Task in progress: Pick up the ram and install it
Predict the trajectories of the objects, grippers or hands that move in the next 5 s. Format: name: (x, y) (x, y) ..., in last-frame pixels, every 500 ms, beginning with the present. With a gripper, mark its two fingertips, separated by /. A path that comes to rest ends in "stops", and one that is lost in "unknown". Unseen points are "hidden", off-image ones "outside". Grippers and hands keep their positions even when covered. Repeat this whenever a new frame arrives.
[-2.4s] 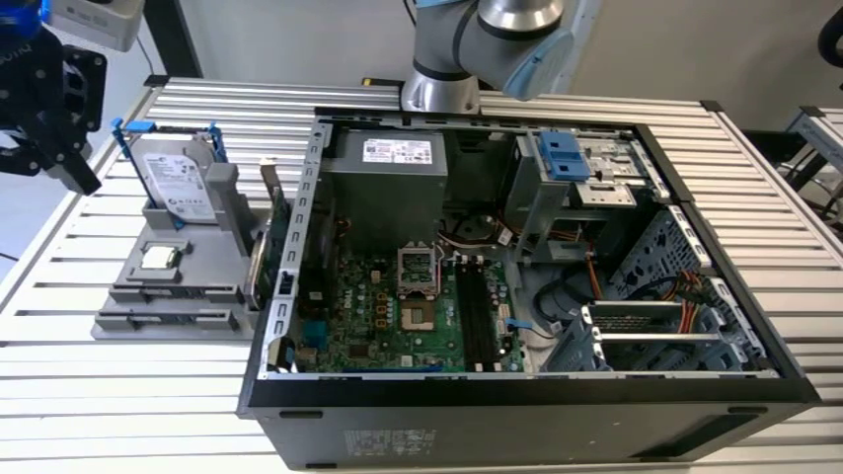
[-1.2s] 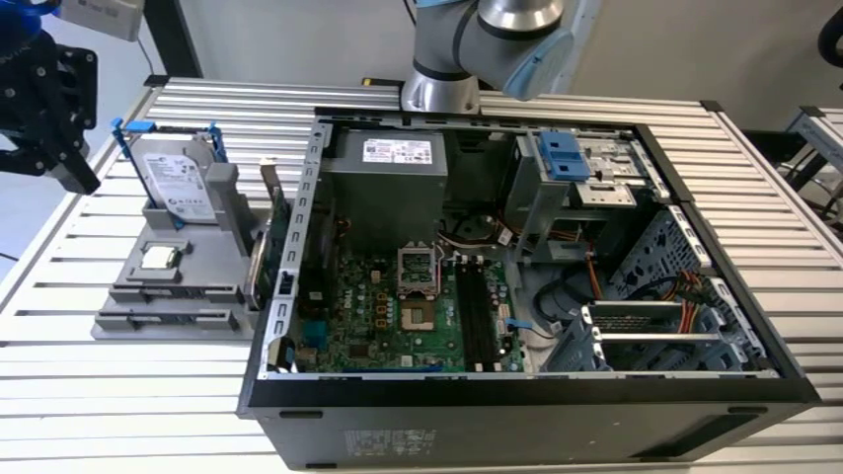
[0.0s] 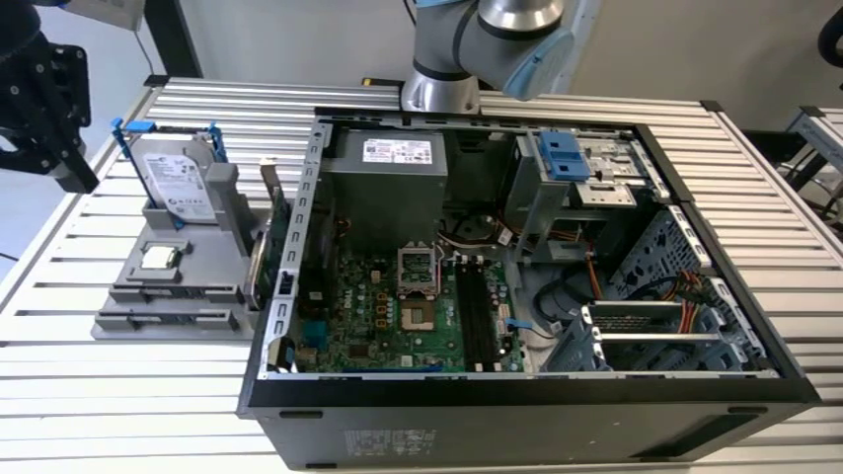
gripper: (84, 185)/(84, 185) (84, 185)/(84, 185) (83, 185)/(83, 185) (83, 185)/(83, 185) (82, 185)/(82, 185) (82, 185)/(82, 185) (82, 185)/(82, 185) (91, 139)/(54, 214) stops

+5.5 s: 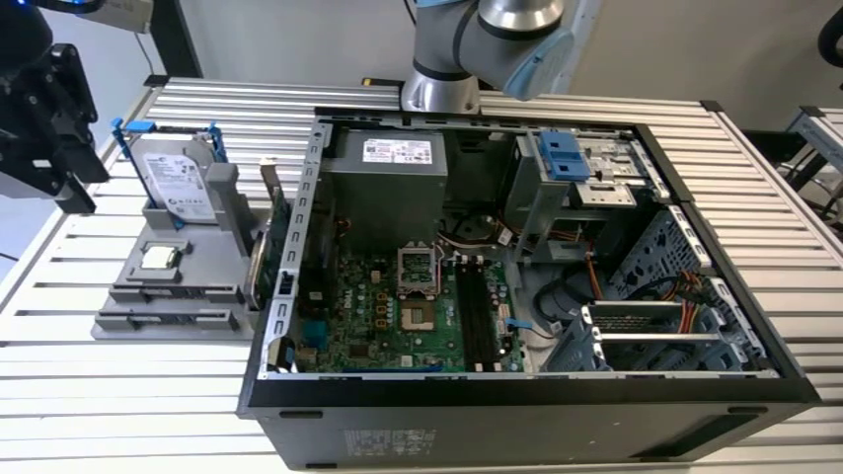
gripper: (98, 147)/(64, 222) (102, 151)/(69, 226) (103, 151)/(70, 226) (104, 153)/(71, 227) (104, 153)/(72, 228) (105, 154)/(73, 228) (107, 155)/(76, 230) (108, 157)/(78, 231) (109, 158)/(79, 232) (111, 162)/(82, 236) (118, 169)/(84, 243)

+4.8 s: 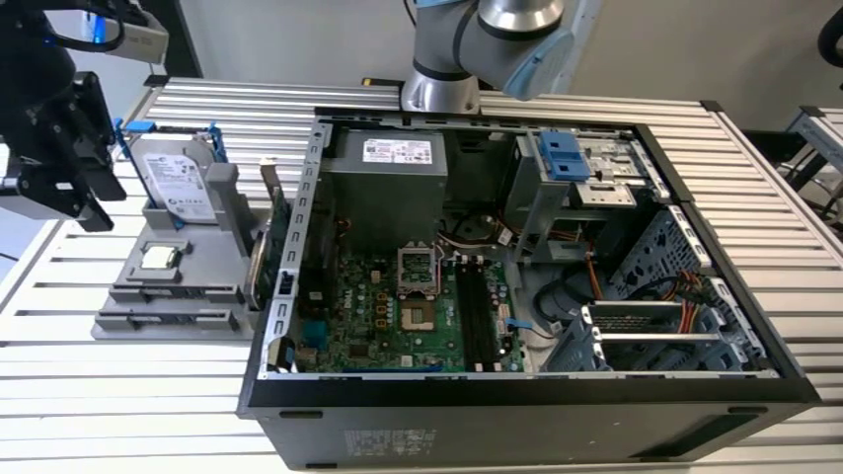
gripper: (115, 166)/(84, 240) (123, 173)/(86, 247) (128, 180)/(89, 254) (131, 186)/(92, 259) (134, 193)/(97, 265) (138, 200)/(102, 272) (142, 206)/(106, 278) (144, 212)/(110, 284) (147, 219)/(114, 290) (150, 225)/(118, 295) (153, 232)/(121, 303)

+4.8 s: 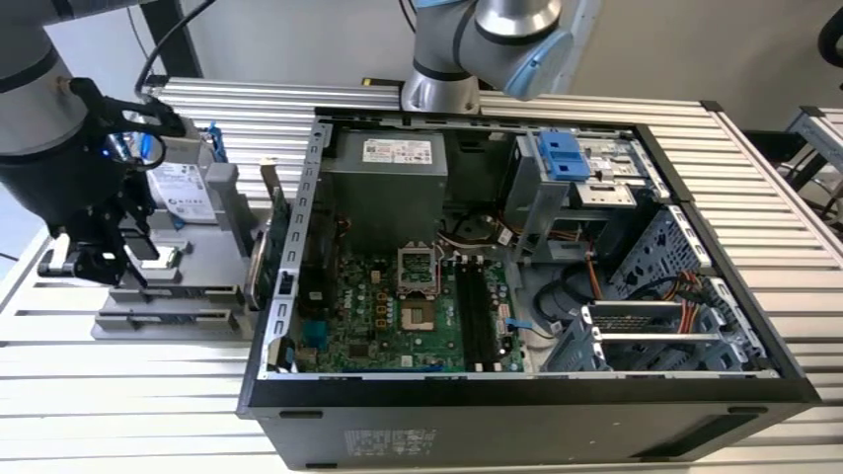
gripper: (152, 229)/(120, 300) (155, 236)/(123, 307) (158, 242)/(127, 313) (161, 248)/(131, 318) (164, 253)/(135, 323) (166, 258)/(139, 327) (169, 262)/(143, 331) (171, 267)/(146, 335) (173, 272)/(149, 340) (175, 276)/(151, 344) (177, 280)/(154, 347)

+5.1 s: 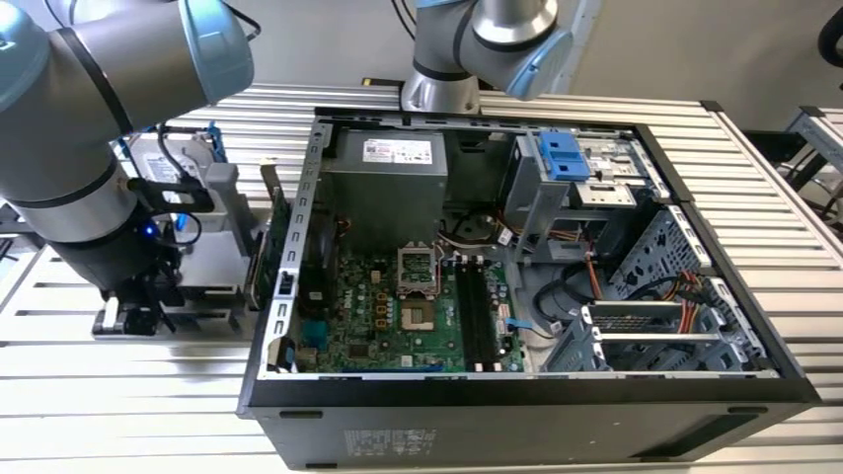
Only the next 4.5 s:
gripper: (177, 280)/(154, 347) (177, 280)/(154, 348) (170, 318)/(170, 318) stops

